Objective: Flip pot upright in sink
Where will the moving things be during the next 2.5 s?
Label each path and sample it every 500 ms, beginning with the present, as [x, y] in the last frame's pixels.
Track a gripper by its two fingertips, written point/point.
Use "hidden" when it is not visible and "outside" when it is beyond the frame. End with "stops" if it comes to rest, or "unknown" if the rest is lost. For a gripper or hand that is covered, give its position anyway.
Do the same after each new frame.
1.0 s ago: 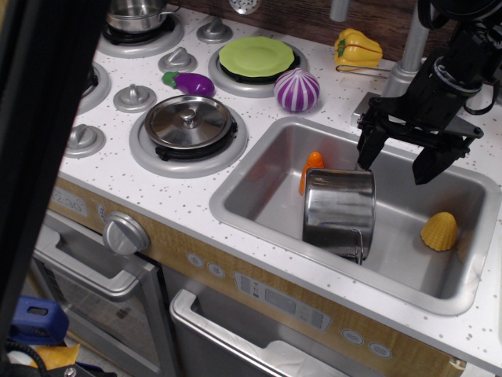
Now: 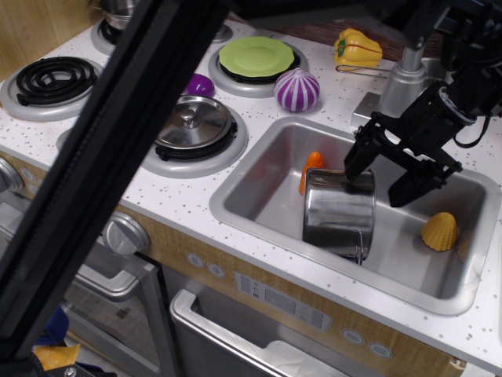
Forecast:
steel pot: [339, 214] [338, 214] [334, 215] [328, 209] [375, 220] [361, 221]
black robot gripper: [350, 177]/[394, 205] [340, 176]/[378, 210] [318, 188]/[357, 221] [306, 183]/[321, 195] [329, 210]/[343, 214] [310, 201]/[339, 215]

